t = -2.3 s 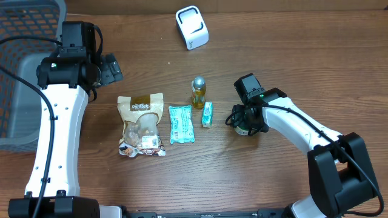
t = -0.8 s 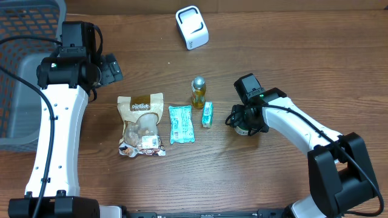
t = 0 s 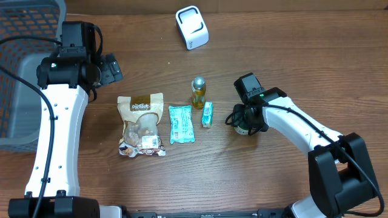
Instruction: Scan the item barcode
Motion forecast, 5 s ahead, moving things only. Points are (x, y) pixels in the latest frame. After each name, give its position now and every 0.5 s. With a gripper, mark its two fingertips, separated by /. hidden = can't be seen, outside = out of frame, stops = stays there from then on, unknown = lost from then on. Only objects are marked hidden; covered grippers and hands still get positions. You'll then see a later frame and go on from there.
white jar with green lid: (244, 124) (235, 120) (229, 125) (222, 138) (211, 146) (206, 148) (203, 149) stops
robot's right gripper: (237, 122)/(254, 125) (228, 115)/(244, 121) (221, 120)/(236, 127) (213, 134)/(229, 140) (201, 143)/(217, 149) (197, 144)/(212, 151) (192, 144)/(207, 153) stops

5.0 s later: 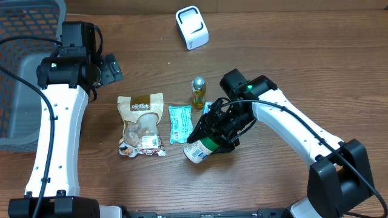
white jar with green lid: (201, 149) (204, 149) (209, 150) (237, 131) (241, 118) (239, 106) (236, 97) (236, 87) (228, 58) (221, 35) (209, 29)
robot's right gripper: (191, 144)/(205, 153) (191, 144)/(205, 153) (201, 145)/(217, 152) (235, 131)/(253, 132) (234, 118)/(252, 119) (227, 106)/(244, 107) (224, 99)/(242, 100) (226, 90)/(243, 90) (221, 58)/(239, 54) (216, 37)/(234, 32) (204, 35)/(221, 29)

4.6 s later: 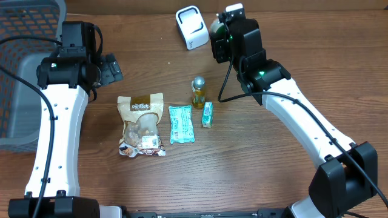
white jar with green lid: (219, 31) (207, 28) (196, 18) (194, 13) (191, 9) (191, 12) (192, 15) (192, 16) (218, 28) (257, 66) (276, 95)
robot's right gripper: (214, 34)/(232, 29) (202, 35)/(219, 28) (193, 23)/(209, 17) outside (188, 15)/(203, 9) (188, 18)/(202, 12) (188, 21)/(202, 14) (188, 23)/(202, 17) (211, 19)/(227, 17) (255, 73)/(271, 77) (273, 94)/(288, 100)

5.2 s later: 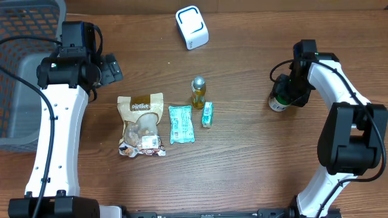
white jar with green lid: (280, 100) (281, 99) (282, 98) (282, 98) (282, 98) (282, 98) (285, 101) (291, 106) stops
robot's right gripper: (274, 97)/(289, 102) (271, 94)/(297, 103) (275, 60)/(301, 69) (231, 62)/(258, 66) (233, 68)/(247, 70) (249, 80)/(262, 82) (262, 84)/(276, 87) (267, 92)/(283, 96) (249, 95)/(264, 100) (236, 104)/(253, 110) (225, 110)/(245, 115)

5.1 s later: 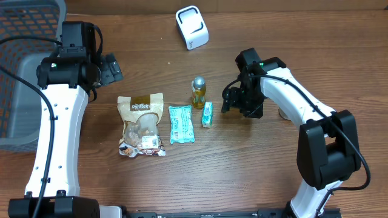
robot's right gripper: (224, 111)/(245, 116) (222, 109)/(248, 115) (235, 112)/(236, 112) (239, 109)/(239, 109) (229, 107)/(236, 108) (223, 105)/(233, 106) (220, 105)/(230, 107) (206, 109)/(217, 110) stops

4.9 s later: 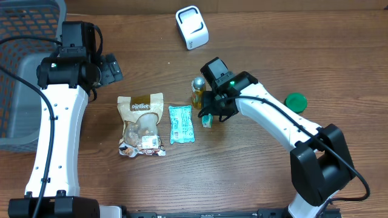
small teal tissue pack: (207, 114) (207, 114) (208, 115) (210, 116) (222, 119) (234, 121) (230, 119) stops
robot's right gripper: (205, 110)/(219, 110) (204, 114)/(218, 115) (205, 112)/(216, 113) (211, 114)/(211, 114) (223, 117)/(223, 117) (235, 117)/(240, 118) (226, 115)/(240, 117) (228, 112)/(255, 118) (227, 112)/(255, 118) (235, 113)/(250, 117) (235, 116)/(245, 119)

